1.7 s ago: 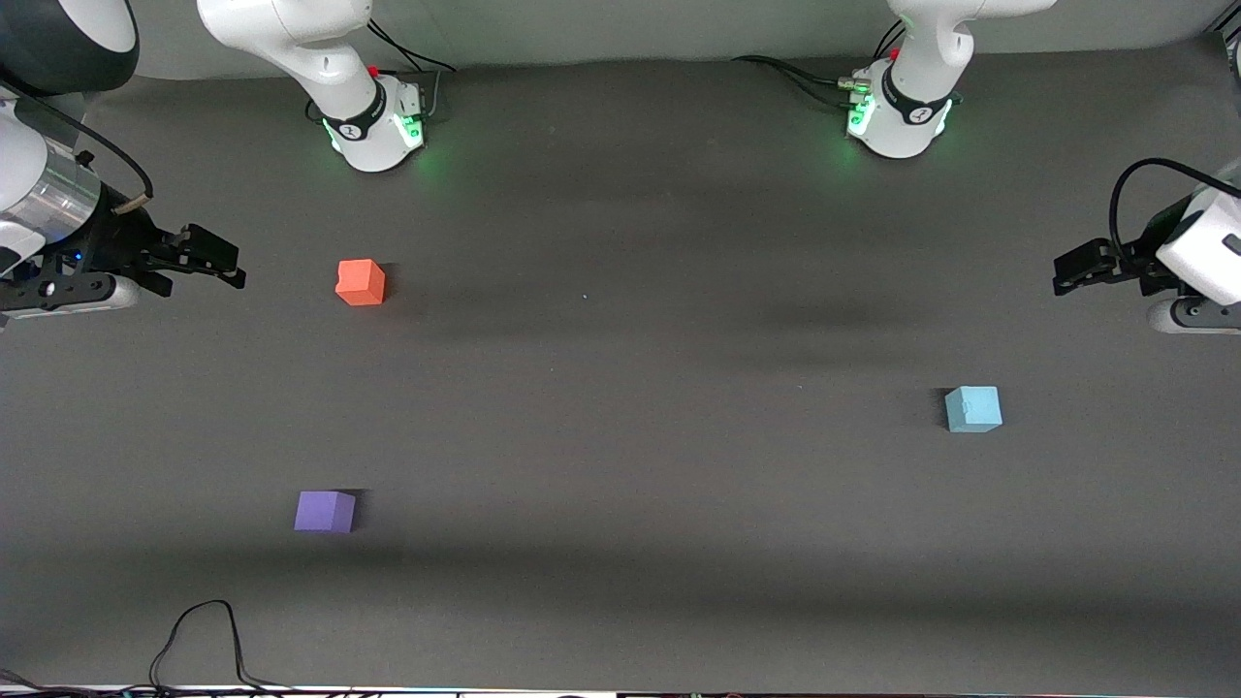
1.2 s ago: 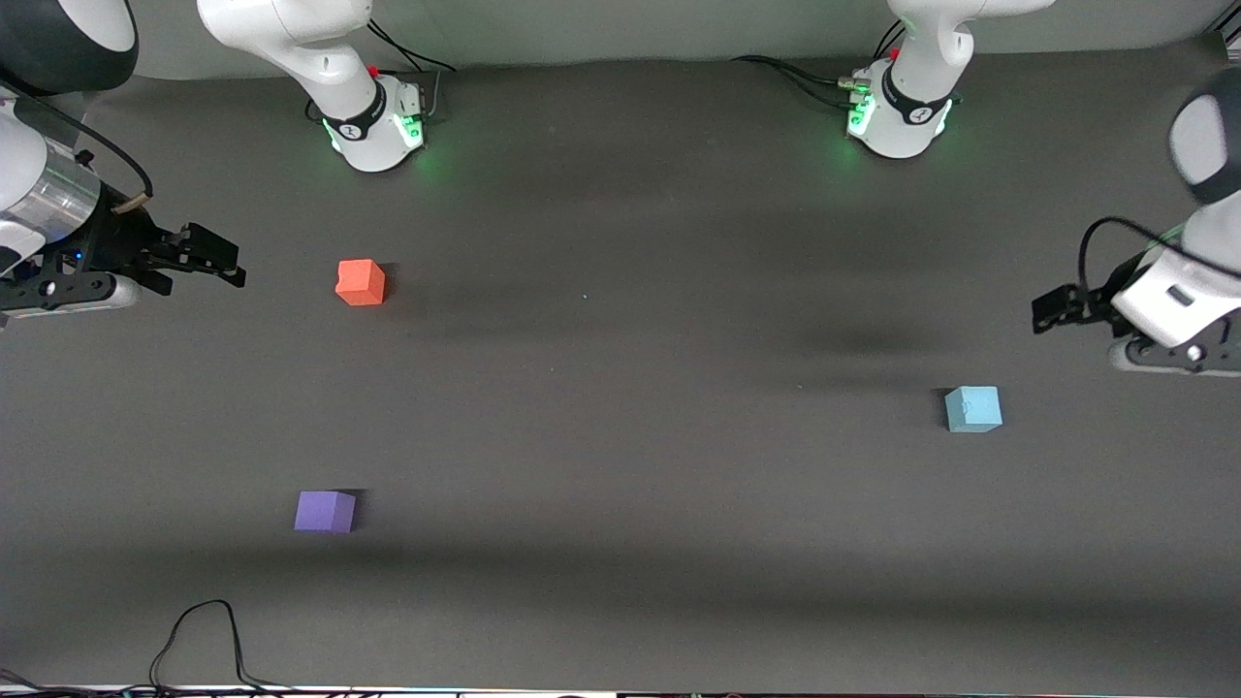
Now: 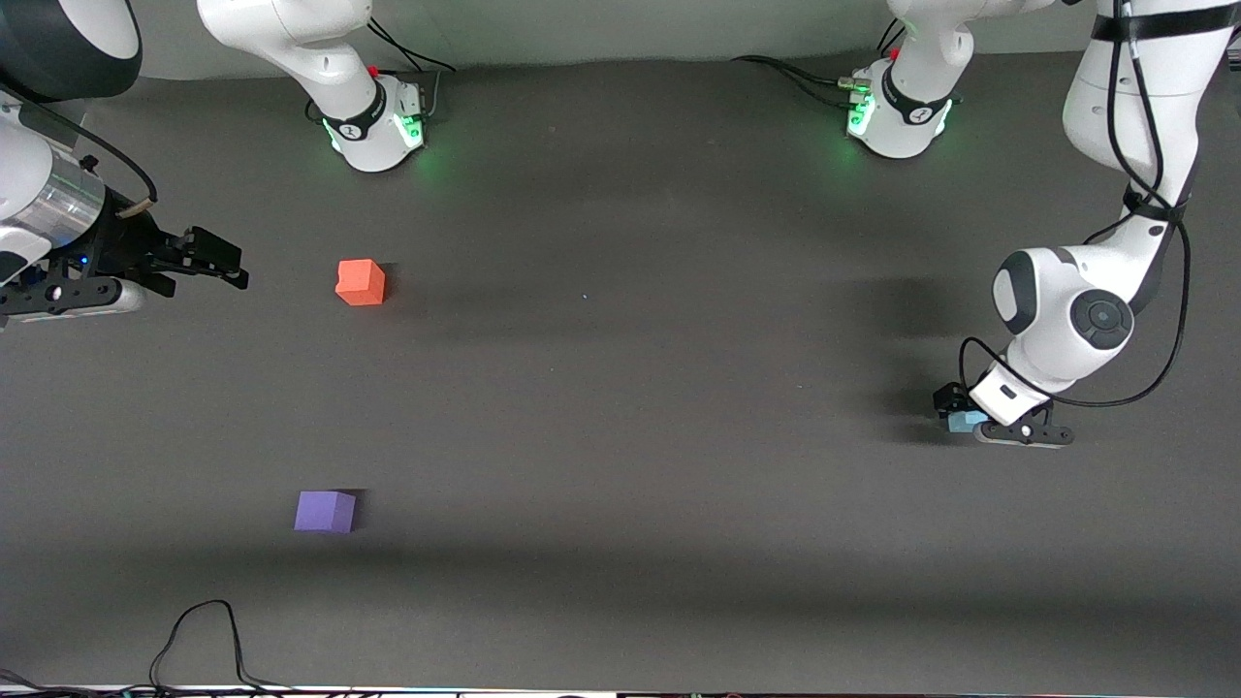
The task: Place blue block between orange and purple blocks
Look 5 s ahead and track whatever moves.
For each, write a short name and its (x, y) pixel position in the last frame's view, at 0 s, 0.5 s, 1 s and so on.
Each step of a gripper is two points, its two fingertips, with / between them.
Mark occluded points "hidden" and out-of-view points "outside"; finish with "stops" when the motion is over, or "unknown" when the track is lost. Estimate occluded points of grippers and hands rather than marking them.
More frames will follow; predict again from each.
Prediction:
light blue block: (973, 409) (996, 401) (1018, 394) (1014, 348) (821, 318) (667, 299) hidden hidden hidden hidden (597, 349)
robot's left gripper: (942, 413)/(995, 417) (950, 420)/(981, 422) (980, 413)/(1014, 414) (1003, 357)/(1044, 356) (782, 329)/(823, 322) (612, 324)/(648, 318) (584, 358)/(613, 355) (581, 358)/(611, 354) (574, 360)/(624, 352) (685, 406)/(743, 388) (918, 414)/(985, 403)
robot's right gripper: (177, 290)/(244, 282) (176, 290)/(243, 283) (175, 290)/(242, 283) (174, 291)/(241, 283) (173, 291)/(240, 284) (173, 291)/(240, 284) (172, 291)/(240, 284) (172, 292)/(240, 284) (168, 292)/(236, 285) (191, 292)/(258, 283) (374, 263)/(444, 258)

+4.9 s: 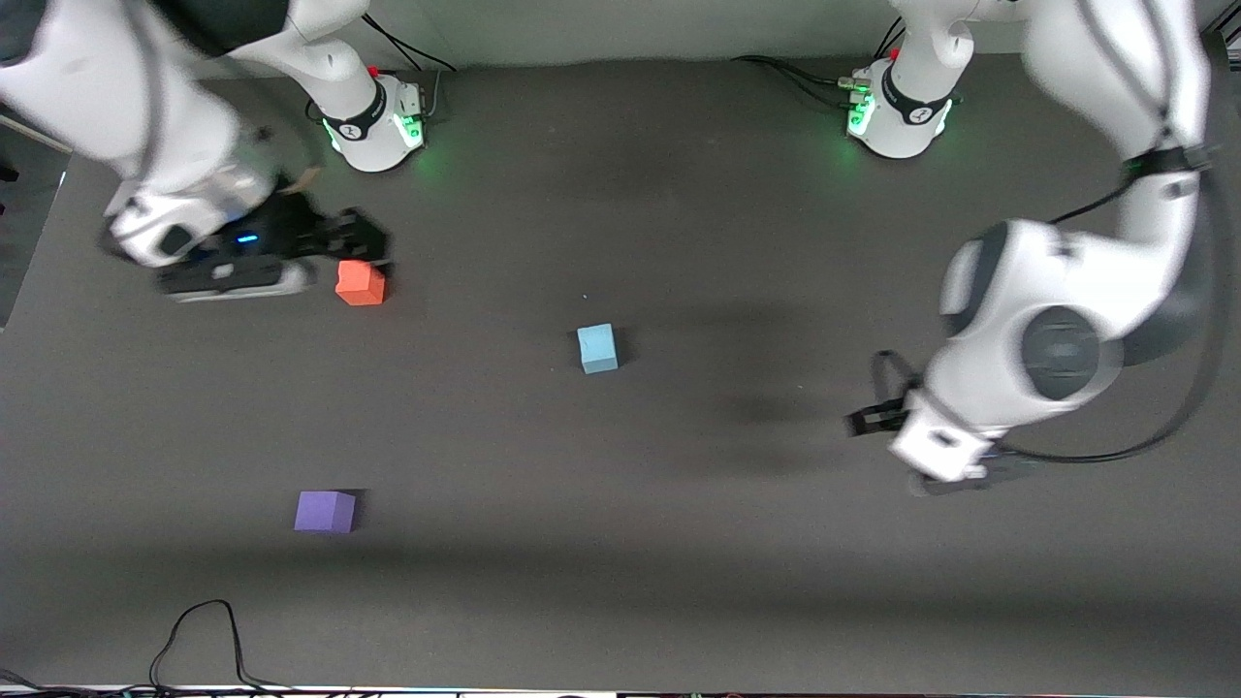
light blue block: (597, 349) (597, 349) (597, 349) (597, 349) (597, 349) (597, 349) hidden hidden (482, 288) (374, 305) (251, 285)
robot's left gripper: (860, 426)/(925, 411) (1036, 373)/(1111, 369) (1067, 320)/(1148, 319) (1079, 296)/(1163, 296) (1076, 295)/(1161, 296) (1068, 295)/(1152, 297) (1062, 290)/(1145, 292) stops
robot's right gripper: (314, 277)/(384, 271) (533, 228)/(604, 225) (549, 252)/(615, 249) (556, 304)/(614, 302) (575, 341)/(626, 337) (576, 353)/(624, 350) (586, 357)/(614, 355) (539, 336)/(574, 334) (462, 291)/(505, 287) (351, 318)/(393, 315) (238, 291)/(278, 288)

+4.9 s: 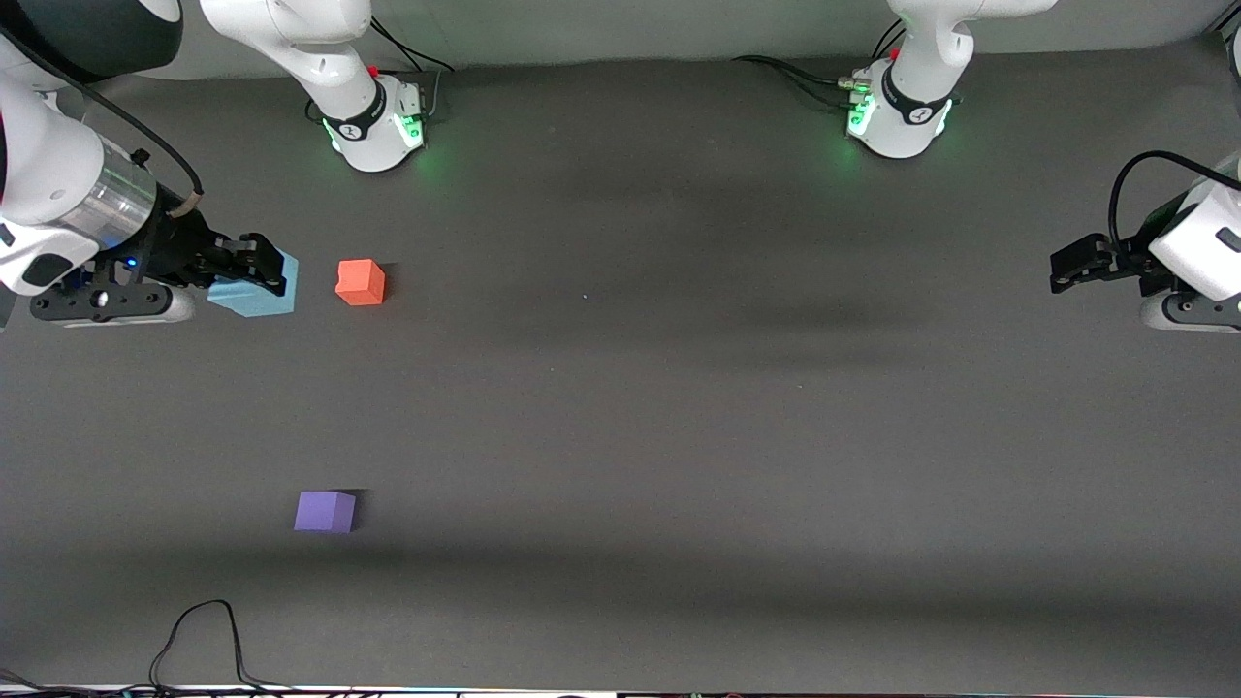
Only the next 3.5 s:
light blue block: (254, 283) (235, 304) (294, 357) (337, 391) stops
robot's right gripper: (241, 292)/(281, 289) (215, 312)/(251, 312) (280, 364)/(310, 362) (328, 398)/(355, 396) (334, 402)/(360, 401) (310, 399)/(357, 397) (248, 383)/(305, 377) (194, 323)/(264, 310)

